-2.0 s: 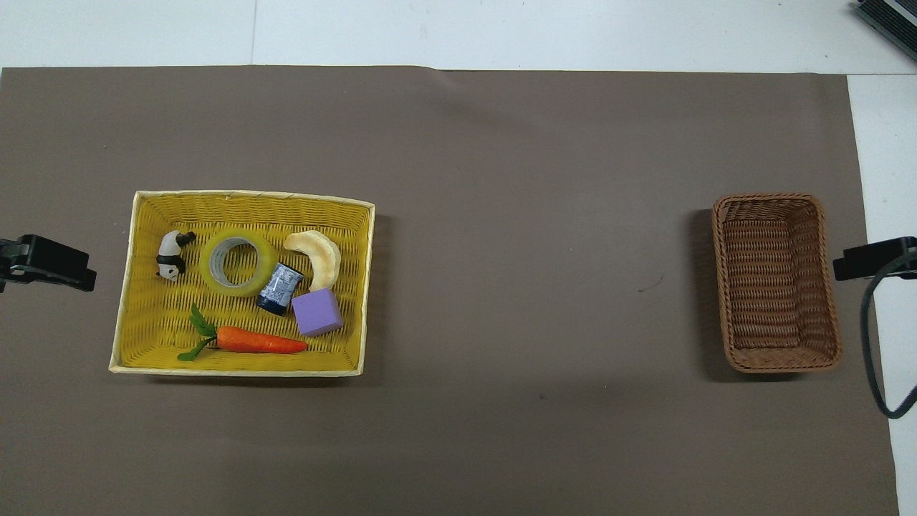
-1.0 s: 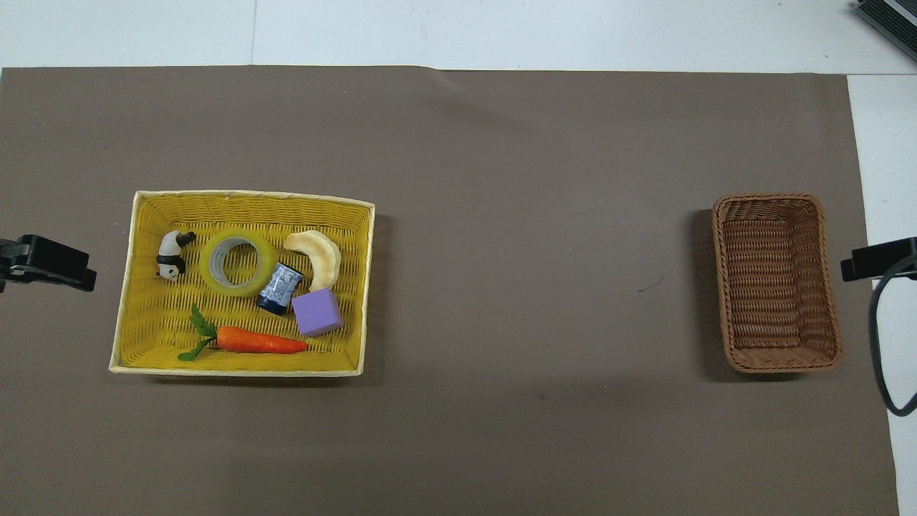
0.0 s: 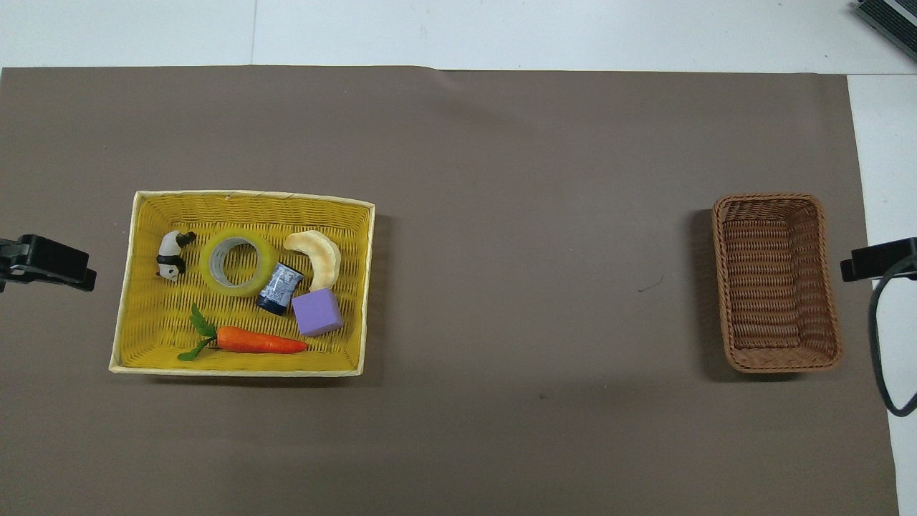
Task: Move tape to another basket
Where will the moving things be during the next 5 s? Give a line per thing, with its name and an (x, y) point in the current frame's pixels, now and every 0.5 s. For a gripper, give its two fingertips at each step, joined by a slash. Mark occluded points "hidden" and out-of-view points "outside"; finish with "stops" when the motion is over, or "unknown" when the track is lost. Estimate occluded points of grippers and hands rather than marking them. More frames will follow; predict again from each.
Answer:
robot's left gripper: (84, 280)/outside (85, 280)/outside (85, 280)/outside (85, 280)/outside (85, 280)/outside (85, 280)/(0, 282) (91, 279)/(8, 281) (108, 279)/(29, 281) (152, 269)/(86, 272) (202, 264)/(146, 265) (228, 265)/(191, 266)

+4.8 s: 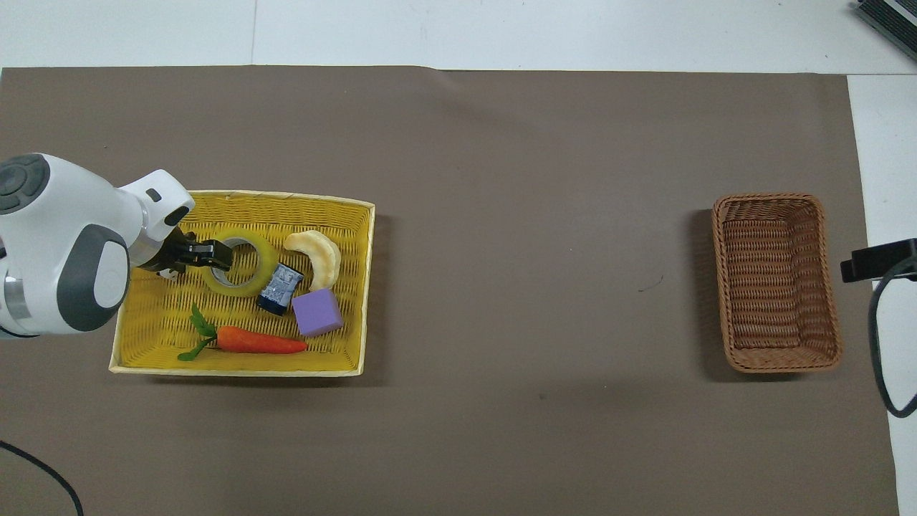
yellow tape roll: (238, 262) (238, 262) (241, 269) (207, 233) (292, 240) (374, 255) (416, 279) (448, 285) (467, 291) (471, 296) (544, 268)
robot's left gripper: (223, 263)/(180, 264) (234, 275)/(211, 275) (225, 272)/(213, 273) (192, 240)/(180, 242) (249, 238)/(236, 241) (358, 262)/(345, 266) (394, 294)/(381, 297) (437, 296)/(425, 301) (444, 297)/(431, 303) (452, 264)/(401, 292) (370, 219)/(323, 257)
robot's right gripper: outside/(850, 271) outside/(843, 271) (903, 275)/(818, 284) (791, 283)/(719, 295) (632, 285)/(570, 298) (545, 293)/(487, 298) (520, 300)/(466, 294) (509, 305)/(457, 302) (492, 303)/(470, 301) (487, 304)/(483, 303) (550, 267)/(549, 267)

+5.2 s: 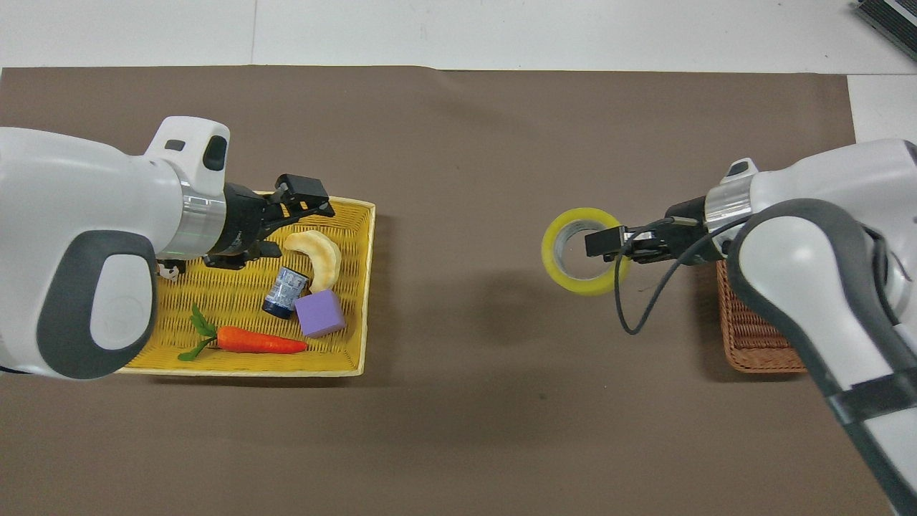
yellow tape roll: (586, 251) (704, 255) (766, 265) (774, 275) stops
robot's left gripper: (324, 208)/(277, 246) (204, 220)/(142, 232) (131, 241)/(53, 238) stops
robot's right gripper: (598, 256)/(597, 256) (722, 254)/(721, 254) (778, 271)/(778, 271) (776, 277)/(775, 277) (778, 278)/(768, 278) (797, 273)/(768, 275) (818, 228)/(782, 240) (831, 206)/(774, 216) (865, 246)/(789, 242) (831, 286)/(747, 277) (900, 286)/(812, 277)

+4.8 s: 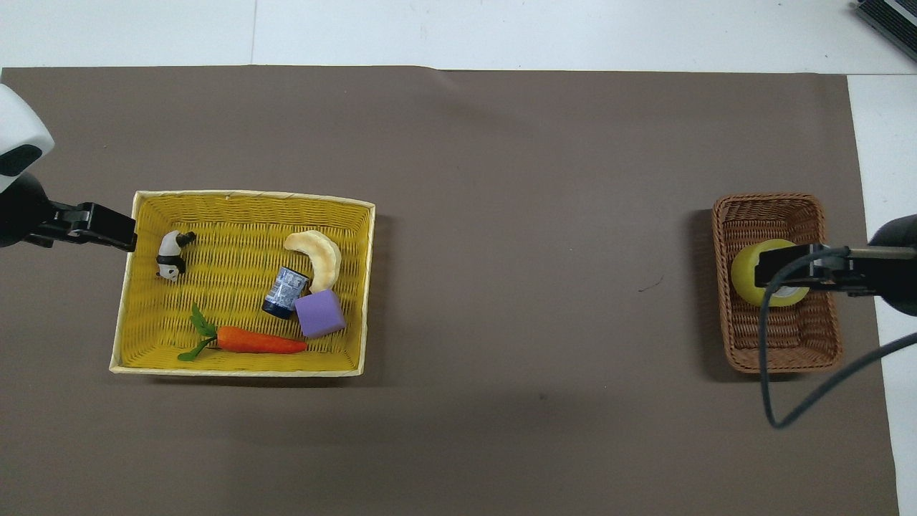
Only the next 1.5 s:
robot's right gripper: (850, 285)/(764, 276) (903, 295)/(816, 286) (901, 298)/(814, 290) (910, 290)/(823, 286)

